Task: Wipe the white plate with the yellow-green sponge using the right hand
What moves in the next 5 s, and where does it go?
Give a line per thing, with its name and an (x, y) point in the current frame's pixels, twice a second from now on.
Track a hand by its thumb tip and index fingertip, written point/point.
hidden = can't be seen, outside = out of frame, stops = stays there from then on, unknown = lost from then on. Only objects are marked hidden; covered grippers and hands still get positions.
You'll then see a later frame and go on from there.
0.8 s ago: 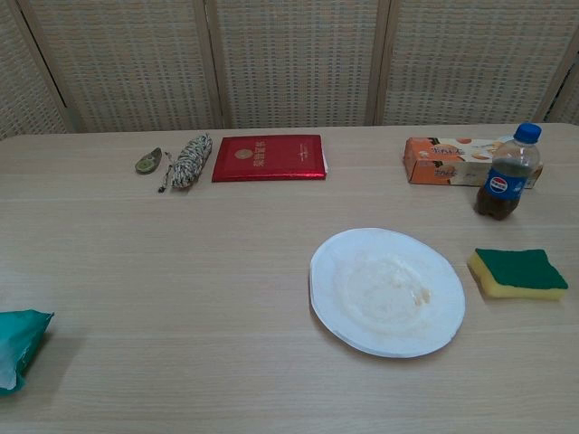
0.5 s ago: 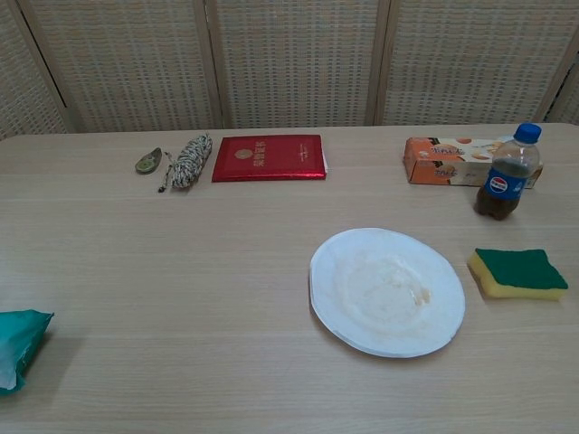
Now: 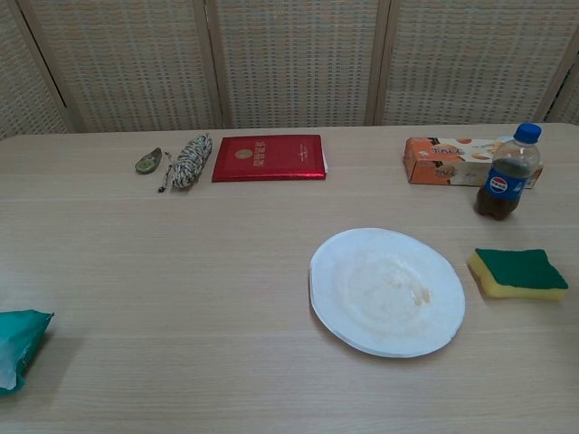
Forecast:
yellow-green sponge: (518, 273) (518, 273) (519, 274) (511, 264) (455, 246) (411, 271) (394, 293) (398, 303) (392, 288) (390, 281) (398, 293)
white plate: (387, 292) (387, 292) (387, 292) (387, 292) (387, 292) (387, 292) (387, 292) (396, 291) stops
right robot hand: outside outside (522, 294)/(480, 235) (498, 280)/(475, 238) (443, 258)/(422, 212) (401, 283)/(379, 240) (384, 305)/(362, 263) (385, 318)/(364, 277) (378, 301)/(359, 260) (375, 291)/(360, 250) (383, 300)/(369, 260)

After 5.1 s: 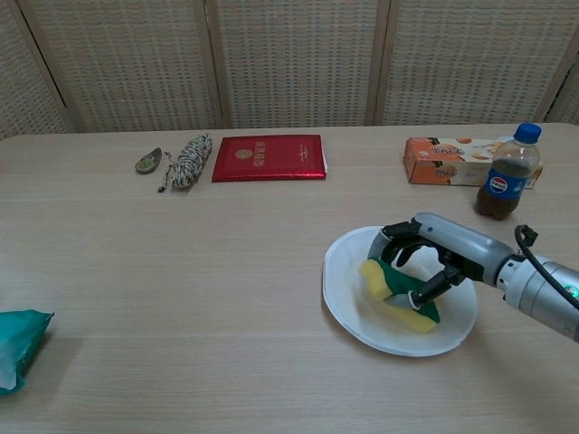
yellow-green sponge: (399, 295) (404, 295) (409, 280) (413, 290) (414, 307) (420, 319) (419, 316) (408, 302) (407, 314) (402, 290) (462, 247)
right robot hand: (385, 301)/(371, 261) (390, 302)/(376, 261) (394, 286)/(382, 246) (398, 297)/(384, 256) (401, 315)/(383, 272) (406, 329)/(385, 288) (404, 324)/(384, 288) (393, 311)/(374, 275) (394, 323)/(372, 287) (387, 297)/(369, 260) (443, 254)/(424, 220)

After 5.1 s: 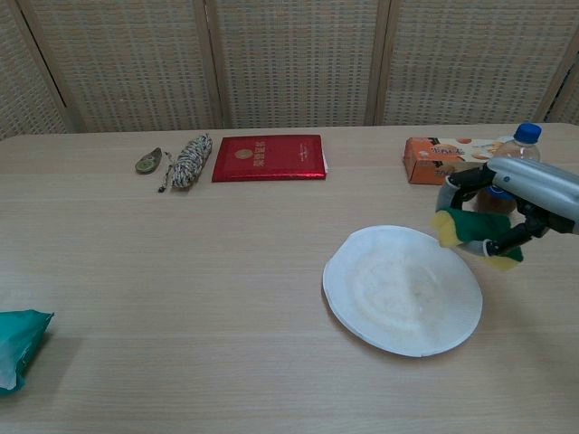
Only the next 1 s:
yellow-green sponge: (477, 238) (498, 258) (498, 257)
right robot hand: (458, 245)/(439, 212) (516, 288)/(463, 221) (540, 282)/(488, 176)

